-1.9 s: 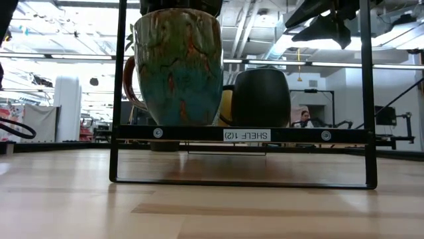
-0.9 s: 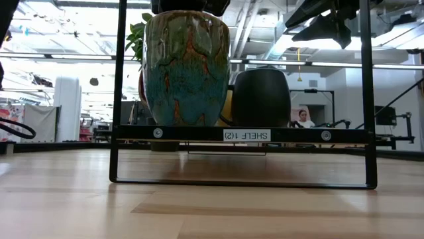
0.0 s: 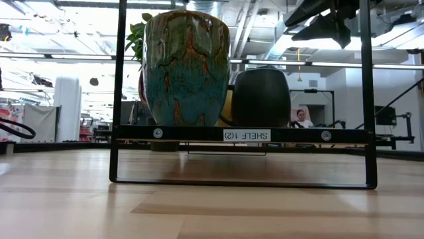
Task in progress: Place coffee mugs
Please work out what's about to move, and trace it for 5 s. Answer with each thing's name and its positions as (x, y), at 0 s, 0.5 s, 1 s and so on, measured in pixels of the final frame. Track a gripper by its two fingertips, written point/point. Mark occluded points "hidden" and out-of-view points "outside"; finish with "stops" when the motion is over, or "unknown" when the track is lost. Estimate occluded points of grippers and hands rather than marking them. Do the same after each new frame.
matte black mug: hidden hidden hidden hidden hidden hidden hidden (373, 37) (351, 47) (323, 59) (295, 72)
robot's left gripper: (186, 7)/outside outside outside outside outside outside outside outside outside (175, 2)/outside (175, 3)/outside
robot's right gripper: (287, 25)/(292, 40) (284, 19)/(289, 35) (283, 15)/(288, 31) outside outside outside outside outside (349, 73)/(351, 74) (330, 85)/(331, 86) (312, 87)/(316, 90)

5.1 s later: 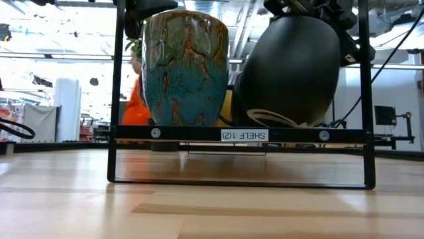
matte black mug: (290, 74) (282, 76) (274, 78) stops
robot's left gripper: (175, 3)/outside (175, 3)/outside (175, 3)/outside (175, 3)/outside (175, 3)/outside outside outside outside (117, 16)/(117, 15) (110, 43)/(110, 43) (110, 58)/(110, 58)
robot's right gripper: (311, 86)/(315, 89) (303, 81)/(309, 85) (294, 73)/(312, 87) (303, 43)/(316, 60) (377, 68)/(382, 77) (308, 13)/(309, 16) outside outside stops

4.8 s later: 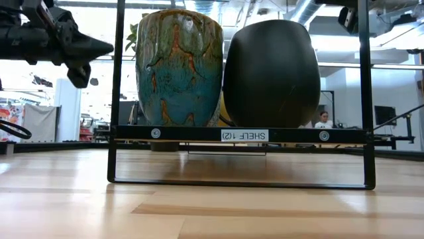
robot's left gripper: (111, 46)/(111, 46) (110, 63)/(110, 63) stops
robot's right gripper: outside/(316, 0) outside outside (339, 9)/(339, 9) (348, 39)/(348, 40) (342, 51)/(342, 51) (351, 51)/(348, 54) stops

